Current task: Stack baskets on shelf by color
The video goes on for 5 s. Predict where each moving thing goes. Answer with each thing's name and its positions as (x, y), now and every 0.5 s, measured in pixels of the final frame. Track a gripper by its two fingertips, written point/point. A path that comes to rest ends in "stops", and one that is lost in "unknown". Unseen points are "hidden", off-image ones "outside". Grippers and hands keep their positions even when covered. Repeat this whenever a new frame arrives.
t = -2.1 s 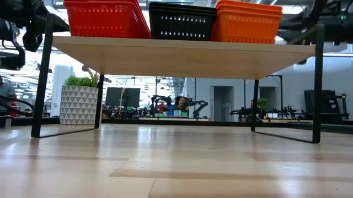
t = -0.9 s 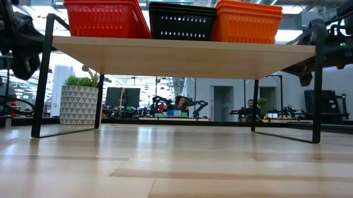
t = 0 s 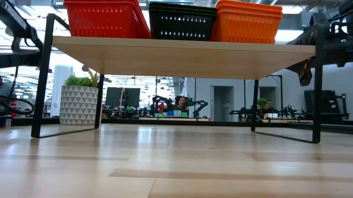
robot's left gripper: outside outside outside outside outside outside (36, 5)/(36, 5) (83, 33)/(83, 33) (93, 44)/(93, 44) stops
robot's right gripper: (267, 62)/(266, 67) (267, 55)/(266, 61) (268, 53)/(267, 58) (271, 54)/(269, 60) (269, 58)/(268, 63) (267, 67)/(267, 71) (268, 70)/(267, 73) (268, 70)/(267, 73) (268, 70)/(267, 73) (269, 61)/(267, 65) (269, 66)/(268, 70)

